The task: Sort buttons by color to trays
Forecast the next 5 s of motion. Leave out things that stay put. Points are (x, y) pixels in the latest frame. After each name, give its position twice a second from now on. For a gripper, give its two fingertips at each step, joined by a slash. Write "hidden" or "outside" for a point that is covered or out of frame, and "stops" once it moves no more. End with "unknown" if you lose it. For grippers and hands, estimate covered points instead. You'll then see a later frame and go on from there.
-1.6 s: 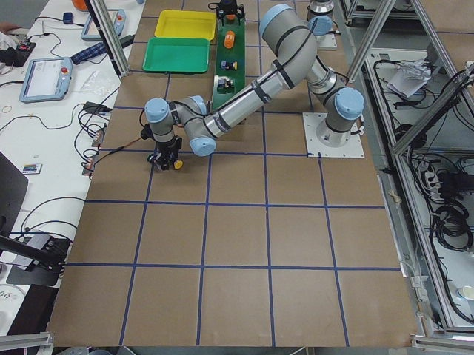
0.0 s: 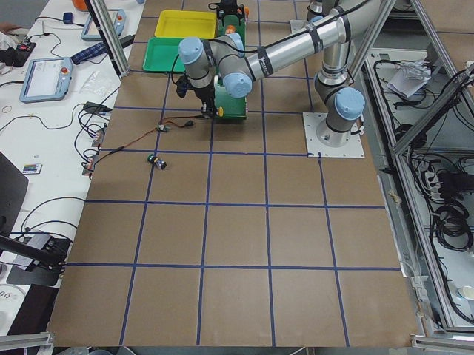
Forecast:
yellow push button: (215, 112) (219, 108) (223, 105) hidden hidden hidden hidden hidden (226, 89) hidden hidden
green push button: (156, 161) (156, 161) (156, 161) (156, 161) (156, 161) (156, 161) (156, 161) (156, 161) (156, 161) (161, 152) (165, 143)
orange cylinder: (230, 33) (230, 31) (230, 29) (230, 28) (230, 26) (230, 24) (230, 23) (231, 21) (231, 20) (232, 18) (232, 15)
robot's left gripper: (218, 113)/(219, 108) (222, 111)/(222, 105) (222, 109)/(222, 103) (223, 105)/(224, 99) (219, 107)/(221, 91) (192, 121)/(199, 105) (163, 145)/(174, 130) (150, 162)/(164, 148) (148, 170)/(164, 157) (153, 169)/(161, 162) (163, 153)/(167, 148)
robot's right gripper: (240, 27)/(225, 27) (240, 27)/(225, 27) (240, 27)/(225, 27) (239, 27)/(224, 27) (239, 27)/(224, 26) (239, 28)/(225, 26) (239, 29)/(226, 26) (238, 30)/(226, 26) (236, 32)/(227, 26) (234, 32)/(229, 26) (231, 32)/(231, 25)

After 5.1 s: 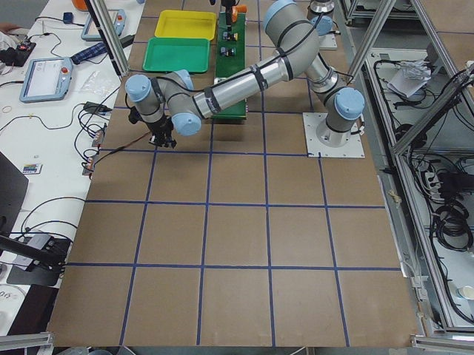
yellow push button: hidden hidden hidden (227, 77) (227, 75) (227, 72) (227, 70) (227, 68) (227, 66) (227, 64) (227, 62)
green push button: (166, 141) (183, 130) (200, 118) (218, 106) (223, 107) (225, 105) (225, 102) (225, 99) (225, 97) (225, 95) (225, 92)
yellow push button: (230, 36) (230, 35) (230, 33) (230, 32) (226, 28) (212, 24) (196, 22) (191, 32) stops
green push button: (227, 52) hidden hidden hidden hidden hidden hidden (227, 40) (227, 38) (227, 36) (227, 34)
orange cylinder: (240, 9) (240, 9) (240, 9) (240, 9) (239, 10) hidden hidden (247, 16) stops
robot's left gripper: (167, 146)/(171, 140) (199, 123)/(200, 117) (215, 111)/(216, 106) (224, 110)/(225, 104) (224, 113)/(226, 101) (220, 104)/(223, 89) (231, 84)/(234, 68) (235, 77)/(236, 62) (231, 71)/(233, 56) (229, 64)/(231, 48) (233, 63)/(235, 48)
robot's right gripper: (230, 32)/(231, 25) (226, 32)/(228, 25) (227, 37)/(229, 29) (225, 37)/(227, 30) (220, 32)/(221, 28) (205, 25)/(207, 21) (191, 29)/(192, 24) (189, 30)/(191, 21) (203, 21)/(204, 12) (221, 26)/(222, 17) (228, 36)/(228, 26)

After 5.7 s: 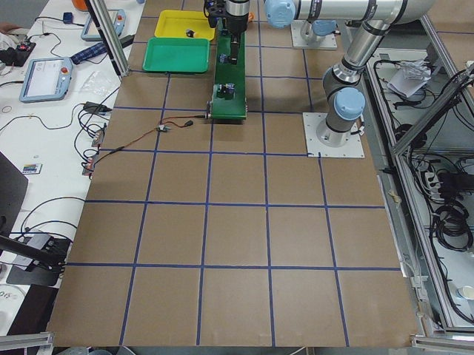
yellow push button: (227, 59) (227, 57) (227, 55) (227, 53) (227, 51) (227, 49) (228, 47) (228, 46) (228, 44) (228, 41) (228, 39)
green push button: (226, 89) (226, 86) (226, 84) (226, 82) (226, 80) (226, 77) (226, 75) (226, 73) (226, 70) (227, 68) (227, 65)
green push button: (227, 32) (216, 31) (205, 30) (197, 32) (194, 39) (191, 46) stops
robot's right gripper: (227, 35)/(227, 26) (226, 34)/(227, 30) (211, 31)/(211, 27) (191, 39)/(192, 35) (190, 43)/(191, 37) (202, 29)/(202, 20) (221, 27)/(219, 19) (223, 30)/(221, 22) (223, 30)/(221, 22) (224, 29)/(223, 20) (228, 28)/(227, 19)

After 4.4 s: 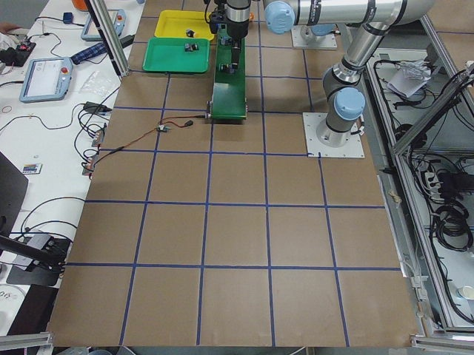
yellow push button: (228, 41) (228, 39) (228, 37) (228, 35) (228, 33) (228, 32) (228, 30) (227, 29) (213, 23) (198, 17) (195, 23)
green push button: (227, 68) (227, 66) (227, 64) (227, 62) (227, 59) (227, 57) (227, 55) (227, 53) (227, 51) (227, 49) (227, 47)
robot's right gripper: (224, 29)/(223, 21) (228, 28)/(227, 19) (228, 29)/(228, 19) (229, 29)/(228, 20) (229, 29)/(228, 20) (228, 30)/(228, 20) (228, 32)/(228, 22) (228, 33)/(227, 26) (220, 27)/(220, 24) (197, 20)/(196, 17) (194, 28)/(193, 23)

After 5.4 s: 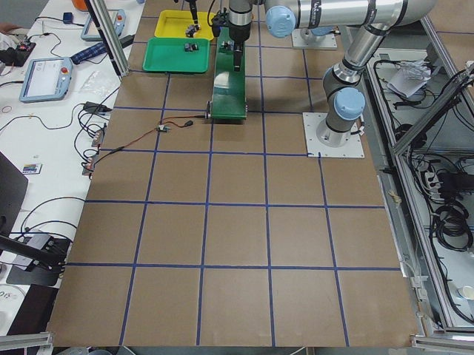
green push button: (227, 46) (227, 44) (227, 41) (227, 39) (227, 37) (227, 35) (227, 33) (227, 32) (215, 35) (195, 42) (187, 48)
robot's right gripper: (198, 22)/(197, 12) (215, 14)/(213, 4) (224, 28)/(223, 17) (228, 31)/(226, 21) (229, 32)/(227, 22) (231, 34)/(229, 25) (233, 39)/(232, 30) (232, 37)/(231, 33) (217, 31)/(217, 28) (195, 44)/(194, 40) (191, 50)/(191, 45)

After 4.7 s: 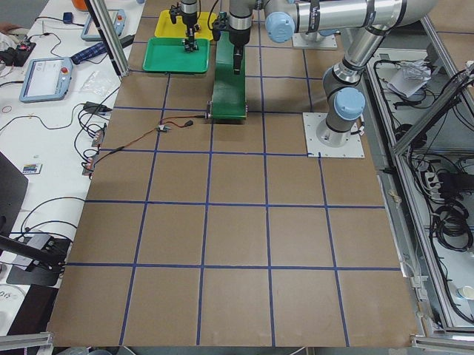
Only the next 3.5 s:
green push button: (187, 44) (187, 50) (186, 54) stops
robot's right gripper: (192, 49)/(191, 45) (193, 47)/(191, 39) (208, 22)/(206, 12) (229, 5)/outside outside stops

